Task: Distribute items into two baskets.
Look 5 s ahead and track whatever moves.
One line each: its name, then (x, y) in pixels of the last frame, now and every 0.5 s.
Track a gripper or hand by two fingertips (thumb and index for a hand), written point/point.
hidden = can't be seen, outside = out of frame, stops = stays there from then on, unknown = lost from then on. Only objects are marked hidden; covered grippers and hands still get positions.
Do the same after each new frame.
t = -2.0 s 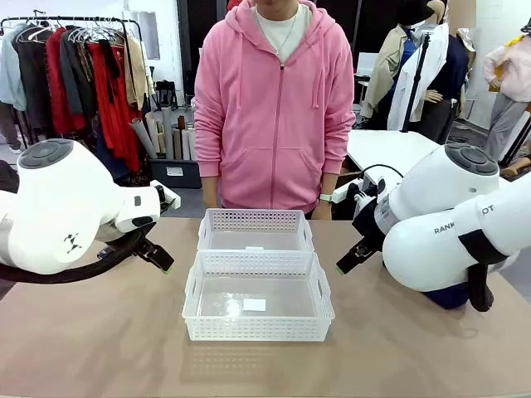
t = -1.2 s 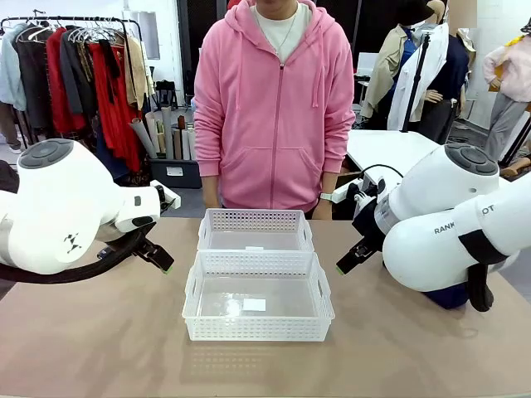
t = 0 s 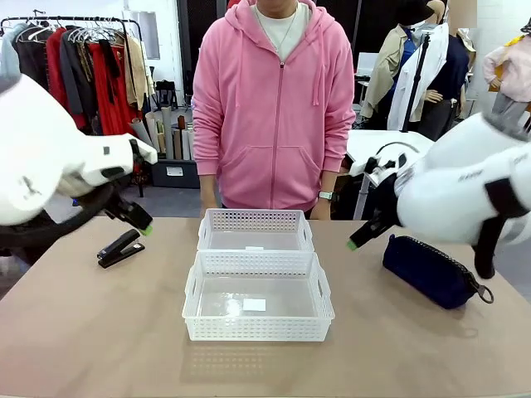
hand on the left: (217, 218)/(212, 231) (217, 219)/(212, 232) (220, 221)/(214, 233) (224, 219)/(218, 232) (228, 218)/(222, 231) (231, 216)/(226, 230) (213, 220)/(207, 232) (206, 221)/(202, 234) (207, 222)/(202, 235) (213, 222)/(208, 235) (218, 222)/(212, 234)
hand on the right: (310, 225)/(314, 237) (310, 225)/(314, 237) (309, 225)/(313, 237) (329, 214)/(344, 229) (349, 204)/(375, 221) (369, 194)/(407, 212) (364, 197)/(400, 215) (363, 198)/(400, 216) (363, 198)/(400, 215) (362, 197)/(397, 215) (358, 197)/(392, 216)
robot's left gripper: (147, 230)/(118, 215) (98, 192)/(71, 181) (45, 190)/(28, 181) (32, 181)/(19, 173) (28, 177)/(15, 170) stops
robot's right gripper: (375, 231)/(349, 247) (417, 200)/(395, 209) (452, 188)/(433, 188) (476, 184)/(462, 177) (482, 180)/(469, 173) (483, 181)/(470, 174) (483, 181)/(470, 174) (483, 181)/(470, 174) (473, 174)/(458, 172) (461, 171)/(445, 178) (462, 182)/(449, 197)

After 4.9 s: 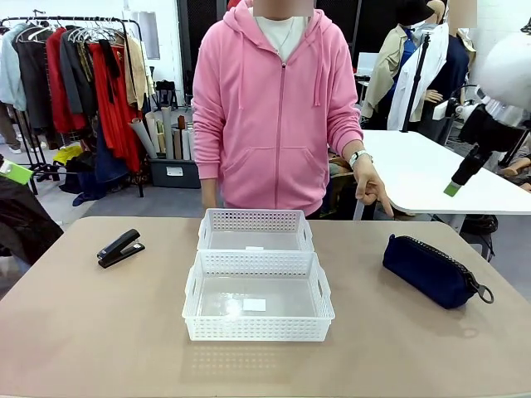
robot's right gripper: (461, 180)/(447, 194) (464, 188)/(452, 205) (463, 189)/(452, 206) (453, 208)/(443, 223) (442, 223)/(432, 237) (439, 238)/(429, 251) (434, 249)/(425, 263) (435, 254)/(425, 269) (437, 260)/(427, 275) (434, 266)/(428, 276) (432, 270)/(430, 272)

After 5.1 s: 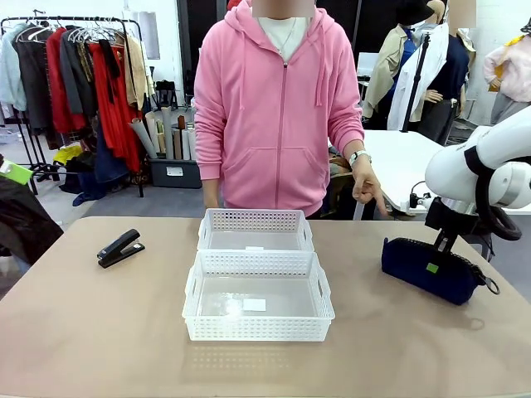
navy blue zippered pencil case: (431, 270) (433, 245) (434, 221) (438, 198) (444, 178) (447, 182) (447, 183) (447, 183) (447, 183) (447, 183) (448, 188)
hand on the left: (219, 222)/(213, 235) (219, 222)/(213, 234) (219, 221)/(213, 234) (219, 221)/(213, 234) (218, 222)/(212, 235) (224, 219)/(219, 232) (256, 170)/(257, 178) (271, 164)/(256, 176) (267, 172)/(249, 186) stops
hand on the right: (355, 197)/(386, 216) (335, 211)/(352, 226) (314, 225)/(318, 237) (314, 226)/(317, 238) (313, 226)/(316, 239) (313, 226)/(316, 239) (312, 226)/(315, 238) (310, 224)/(313, 237) (305, 223)/(309, 236) stops
robot's right gripper: (432, 270)/(431, 272) (432, 268)/(431, 269) (435, 221)/(434, 222) (439, 199)/(439, 200) (446, 180)/(447, 182) (448, 185)/(448, 186) stops

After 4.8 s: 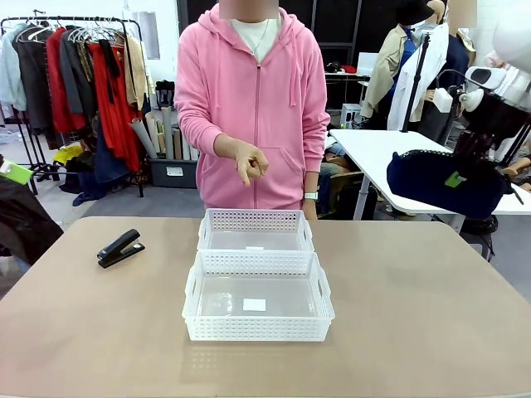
navy blue zippered pencil case: (447, 183) (450, 195) (441, 211) (426, 223) (402, 229) (373, 239) (349, 245) (356, 241) (406, 239) (422, 239) (424, 239)
hand on the left: (264, 173)/(248, 186) (265, 174)/(248, 186) (267, 177)/(251, 188) (269, 178)/(253, 190) (270, 178)/(254, 190) (278, 163)/(261, 166) (310, 97)/(288, 68) (309, 85)/(284, 48) (303, 83)/(280, 49) (302, 88)/(280, 56) (310, 93)/(290, 61)
hand on the right: (300, 225)/(305, 237) (304, 225)/(309, 237) (307, 226)/(311, 239) (310, 227)/(313, 240) (310, 228)/(314, 240) (311, 228)/(315, 240) (312, 228)/(316, 240) (308, 225)/(312, 237) (305, 226)/(309, 238) (308, 225)/(311, 237) (314, 226)/(318, 239)
robot's right gripper: (447, 185)/(448, 187) (451, 194)/(452, 195) (446, 212)/(447, 214) (429, 226)/(430, 228) (405, 228)/(405, 230) (375, 240)/(376, 243) (351, 245)/(351, 247) (354, 240)/(355, 243) (409, 237)/(410, 239) (426, 237)/(427, 239) (425, 237)/(426, 239)

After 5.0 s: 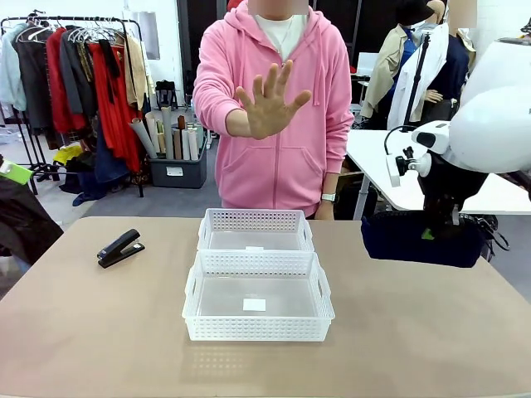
navy blue zippered pencil case: (424, 239) (424, 239) (424, 239) (424, 239) (423, 239) (393, 229) (356, 217) (322, 206) (290, 204) (271, 205) (260, 206)
hand on the left: (310, 93)/(290, 61) (288, 109)/(275, 90) (271, 158)/(254, 175) (263, 168)/(247, 192) (259, 167)/(243, 192) (259, 169)/(243, 194) (261, 170)/(244, 196) (266, 171)/(248, 196) stops
robot's right gripper: (425, 237)/(426, 239) (425, 237)/(426, 239) (425, 237)/(426, 239) (425, 237)/(426, 239) (425, 237)/(426, 239) (401, 229)/(401, 231) (356, 215)/(357, 217) (326, 204)/(326, 206) (293, 201)/(294, 203) (271, 201)/(271, 203) (264, 205)/(264, 207)

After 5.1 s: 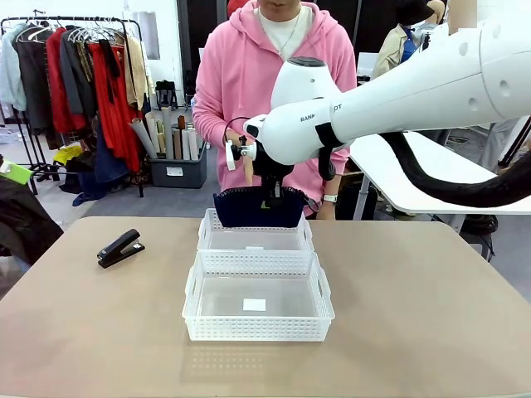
navy blue zippered pencil case: (260, 206) (260, 208) (261, 213) (259, 221) (258, 226) (259, 231) stops
hand on the left: (267, 169)/(250, 193) (268, 170)/(251, 194) (268, 172)/(251, 196) (268, 172)/(251, 196) (268, 173)/(251, 197) (262, 181)/(248, 202) (236, 212)/(228, 225) (222, 220)/(217, 232) (226, 220)/(220, 232) stops
robot's right gripper: (264, 205)/(264, 207) (264, 206)/(264, 208) (265, 212)/(265, 213) (264, 219)/(264, 221) (262, 224)/(262, 226) (263, 230)/(263, 232) (262, 232)/(263, 234) (263, 224)/(264, 232) (277, 198)/(278, 215) (281, 200)/(283, 221) (281, 202)/(283, 223)

